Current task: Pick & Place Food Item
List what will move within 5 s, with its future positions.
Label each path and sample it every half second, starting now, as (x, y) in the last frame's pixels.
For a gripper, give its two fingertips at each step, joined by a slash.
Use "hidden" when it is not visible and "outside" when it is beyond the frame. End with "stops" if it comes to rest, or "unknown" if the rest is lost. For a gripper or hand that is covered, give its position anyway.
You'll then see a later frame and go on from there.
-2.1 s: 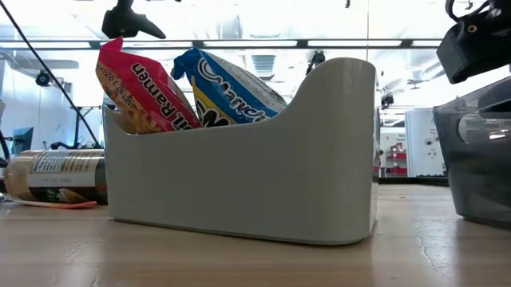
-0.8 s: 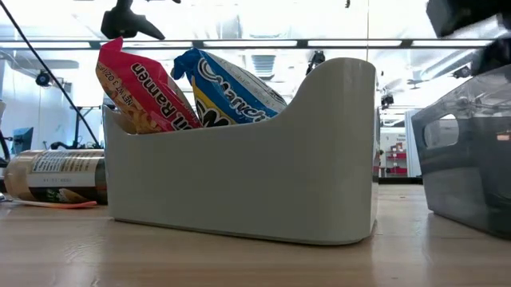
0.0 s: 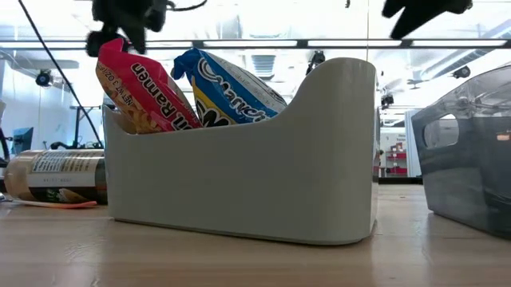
pink lime chili shrimp ramen packet: hidden hidden hidden hidden hidden hidden hidden hidden hidden (208, 108) (221, 37)
robot's left gripper: (129, 78)/(143, 55) (172, 99)/(175, 90) (199, 123)/(187, 123) (208, 144)/(191, 149) (205, 166)/(190, 177) (204, 171)/(191, 183) (198, 177)/(190, 184) (195, 179)/(195, 179) (214, 147)/(214, 147) (217, 90)/(217, 90) (238, 9)/(238, 9)
robot's right gripper: (384, 21)/(393, 40) (369, 44)/(379, 55) (378, 61)/(388, 69) (396, 84)/(403, 89) (398, 80)/(403, 86) (399, 76)/(403, 83) stops

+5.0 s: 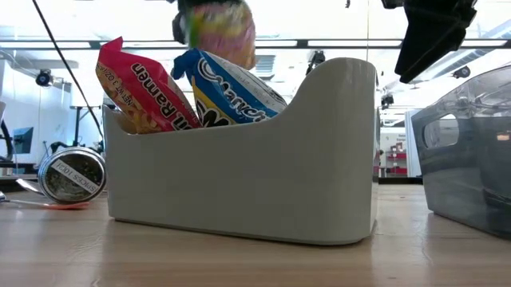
pink lime chili shrimp ramen packet: (221, 37) (237, 0) (254, 1) (272, 3) (289, 4) (288, 1) hidden hidden hidden hidden (307, 0)
robot's left gripper: (238, 9)/(238, 9) outside outside outside outside outside outside outside outside outside outside
robot's right gripper: (397, 75)/(402, 82) (388, 69)/(399, 79) (391, 44)/(399, 67) (387, 31)/(399, 58) outside/(400, 34) outside outside outside outside outside outside

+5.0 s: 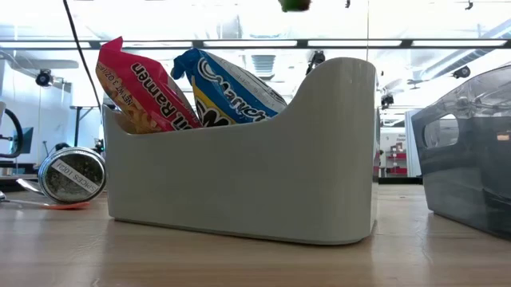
pink lime chili shrimp ramen packet: (307, 0) (337, 15) (366, 29) (386, 43) (393, 54) (393, 54) (393, 54) (387, 56) (384, 58) (351, 22) (315, 0)
robot's right gripper: outside outside outside outside outside outside outside outside/(327, 17) outside outside outside

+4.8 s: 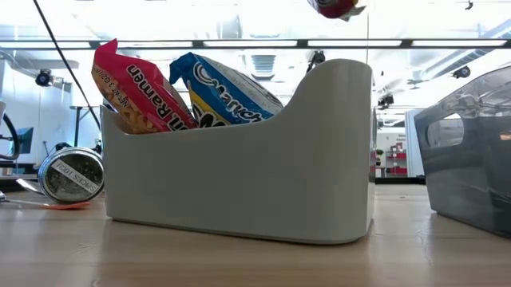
pink lime chili shrimp ramen packet: (331, 0) (290, 0) (319, 44) (302, 65) (297, 66) (292, 67) (288, 68) (285, 68) stops
white plastic bin: (240, 159) (240, 159) (240, 159) (240, 161) (247, 161) (254, 161) stops
red ramen packet: (152, 109) (152, 109) (152, 109) (148, 109) (142, 110) (137, 110) stops
blue ramen packet: (233, 110) (233, 110) (233, 110) (224, 113) (213, 111) (202, 108) (198, 107) stops
robot's left gripper: outside outside outside outside outside outside outside outside (184, 46)/(198, 9) (156, 81)/(177, 57) (145, 66)/(157, 51)
robot's right gripper: outside outside outside (292, 25)/(292, 26) (298, 77)/(298, 77) (318, 78)/(318, 79) (320, 29)/(317, 81) outside/(310, 3) outside/(334, 27) (319, 40)/(333, 66) (291, 71)/(300, 85)

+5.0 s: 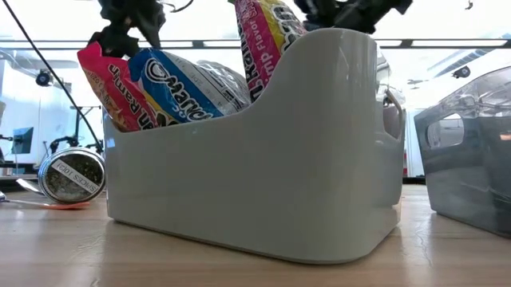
large metal spoon: hidden hidden hidden hidden hidden hidden hidden hidden (291, 43) (347, 6) (440, 0)
robot's left gripper: (145, 66)/(157, 51) (137, 66)/(144, 54) (126, 48)/(129, 34) (115, 46)/(117, 32) (112, 46)/(112, 32) (111, 46)/(112, 32) (111, 46)/(112, 32) (111, 46)/(112, 32) (115, 45)/(115, 30) (137, 33)/(140, 17) (155, 47)/(158, 32)
robot's right gripper: (291, 71)/(300, 85) (257, 112)/(269, 120) (238, 154)/(253, 158) (236, 175)/(251, 176) (245, 188)/(259, 188) (258, 193)/(258, 193) (258, 180)/(258, 180) (259, 135)/(259, 135) (274, 54)/(274, 54) (344, 8)/(344, 8) outside

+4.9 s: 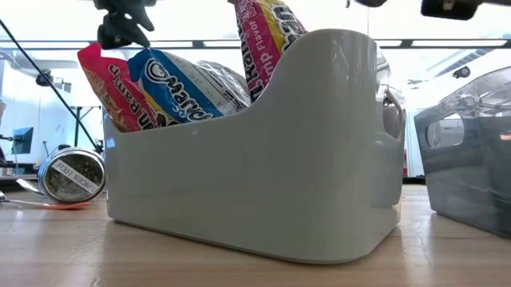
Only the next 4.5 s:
translucent gray bin: (477, 151) (477, 151) (477, 151) (479, 152) (481, 152) (483, 153) (485, 153) (489, 154) (493, 156) (495, 156)
large metal spoon: (427, 0) (491, 0) (495, 58) (499, 102) (501, 125) (500, 140) (499, 153) (501, 161) (503, 169) (505, 174)
robot's left gripper: (148, 46)/(151, 31) (175, 36)/(178, 21) stops

